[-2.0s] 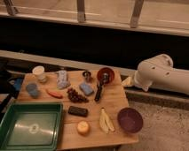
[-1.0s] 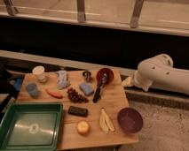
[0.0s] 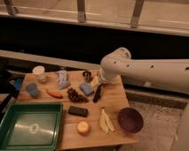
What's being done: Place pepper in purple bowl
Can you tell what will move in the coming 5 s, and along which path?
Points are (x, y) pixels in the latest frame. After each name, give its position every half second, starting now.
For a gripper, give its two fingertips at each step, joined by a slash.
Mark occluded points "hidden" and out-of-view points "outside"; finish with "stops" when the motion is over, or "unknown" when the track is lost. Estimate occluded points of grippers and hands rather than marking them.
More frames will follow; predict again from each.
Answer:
robot's right gripper: (94, 85)/(114, 82) (95, 86)/(114, 81) (85, 82)/(103, 75) (67, 79)/(83, 69) (59, 80)/(74, 69) (57, 82)/(72, 70) (55, 85)/(68, 74) (51, 87)/(64, 77) (50, 87)/(64, 78) (47, 92)/(60, 82) (42, 97)/(55, 87)

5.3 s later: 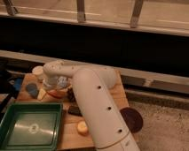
red chili pepper: (55, 94) (55, 95) (55, 96) (58, 93) (63, 89) (69, 87) (82, 95) (89, 102) (96, 106) (107, 108) (127, 115)
robot's right gripper: (42, 99)/(55, 89) (46, 96)/(53, 91) (50, 95)/(51, 94) (50, 95)/(51, 94) (53, 85)/(53, 85) (64, 81)/(65, 81) (78, 88)/(80, 87) (92, 97)/(93, 97) (92, 98)/(93, 97) (106, 97)/(107, 97) (127, 104)/(128, 104)

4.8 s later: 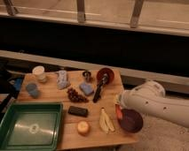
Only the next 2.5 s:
red chili pepper: (119, 111) (131, 118) (135, 120) (135, 120) (132, 119) (130, 121)
robot's right gripper: (118, 100)/(119, 100) (137, 109)/(138, 110) (137, 109)/(138, 110) (134, 110)/(141, 113) (128, 107)/(145, 117) (126, 106)/(143, 116)

